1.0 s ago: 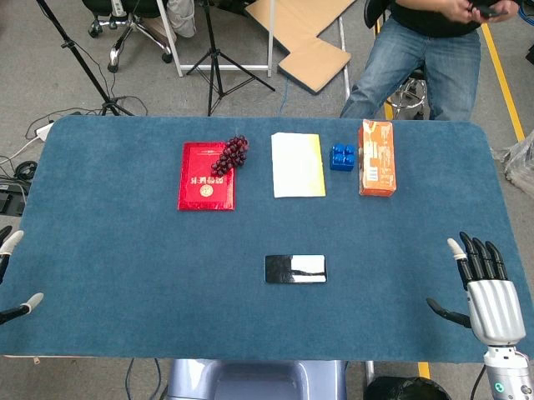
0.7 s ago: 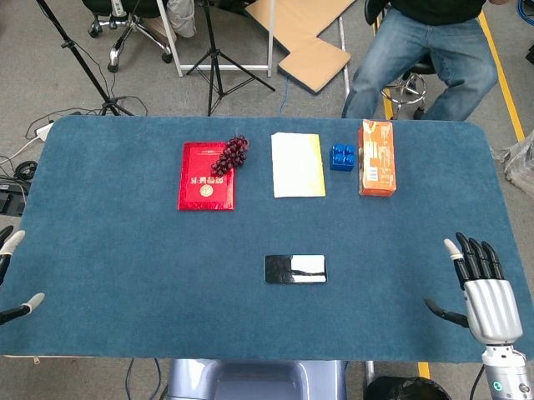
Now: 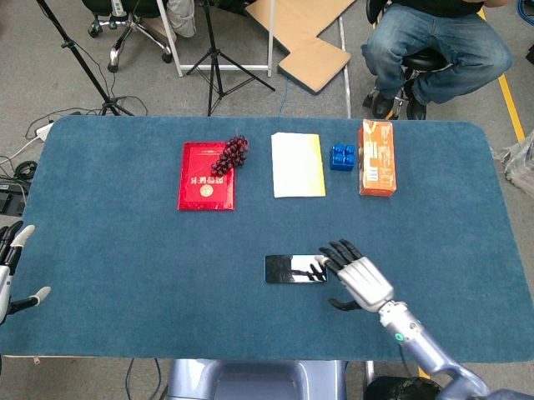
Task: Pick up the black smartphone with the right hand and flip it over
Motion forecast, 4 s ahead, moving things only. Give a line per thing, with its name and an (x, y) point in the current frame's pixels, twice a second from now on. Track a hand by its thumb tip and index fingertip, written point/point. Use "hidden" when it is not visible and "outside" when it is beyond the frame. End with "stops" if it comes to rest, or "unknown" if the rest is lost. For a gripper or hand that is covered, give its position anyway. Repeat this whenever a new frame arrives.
black smartphone with light blue back: (295, 268) (295, 268) (295, 268) (295, 268) (293, 267) (297, 273) (297, 256) (290, 238) (290, 238)
right robot hand: (330, 300)/(316, 258) (305, 295)/(288, 258) (301, 286)/(286, 252) (297, 284)/(282, 254) (296, 282)/(280, 253) (298, 288)/(282, 271) (297, 262)/(282, 243) (290, 227)/(282, 193) (300, 231)/(289, 191)

